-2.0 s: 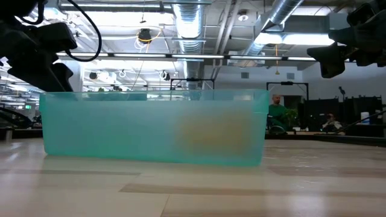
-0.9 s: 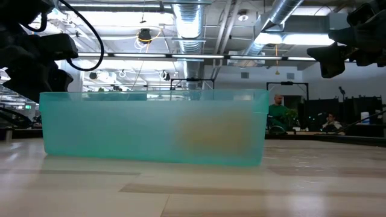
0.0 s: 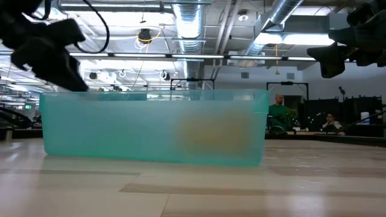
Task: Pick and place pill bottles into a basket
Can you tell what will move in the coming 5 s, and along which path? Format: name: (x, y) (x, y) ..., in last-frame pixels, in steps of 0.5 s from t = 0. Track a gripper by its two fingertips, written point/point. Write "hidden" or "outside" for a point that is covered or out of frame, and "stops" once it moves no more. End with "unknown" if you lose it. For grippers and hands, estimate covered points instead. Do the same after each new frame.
amber pill bottle: (89, 106) (119, 52) (124, 86) (129, 106) (134, 116) (139, 127) stops
robot's left gripper: (92, 94)/(87, 94) (117, 45)/(113, 39) (124, 75)/(116, 70) (127, 93)/(120, 90) (129, 92)/(122, 90) (140, 109)/(132, 111) (144, 104)/(134, 105) (137, 64)/(133, 60) (146, 65)/(147, 58) (179, 77)/(180, 74) (198, 93)/(200, 90)

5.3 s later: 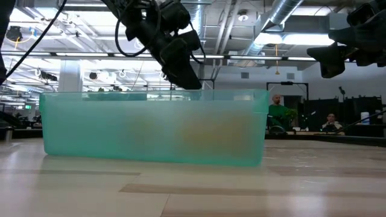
amber pill bottle: hidden hidden hidden hidden hidden hidden hidden hidden (206, 60) (175, 49) (137, 49)
robot's left gripper: (199, 93)/(200, 88) (208, 106)/(209, 103) (213, 113)/(213, 110) (214, 112)/(214, 112) (215, 112)/(215, 111) (214, 113)/(214, 112) (213, 132)/(213, 134) (213, 131)/(213, 132) (213, 82)/(213, 79) (182, 37)/(178, 29) (144, 59)/(136, 50)

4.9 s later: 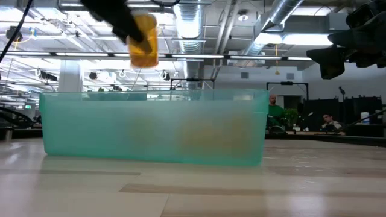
amber pill bottle: (143, 39) (125, 78) (120, 105) (120, 121) (121, 126) stops
robot's left gripper: (151, 49)/(143, 40) (132, 87)/(123, 81) (120, 110)/(111, 107) (123, 131)/(112, 132) (129, 122)/(114, 124) (135, 80)/(120, 73) outside outside outside (85, 9)/outside (97, 27)/(76, 17)

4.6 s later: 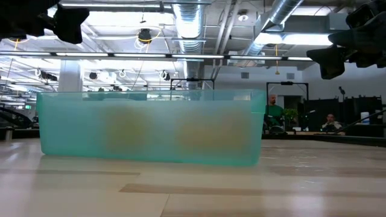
robot's left gripper: (88, 10)/outside (98, 31)/(78, 21) (99, 38)/(79, 28) (101, 32)/(83, 20) (101, 56)/(84, 49) (94, 45)/(75, 36) stops

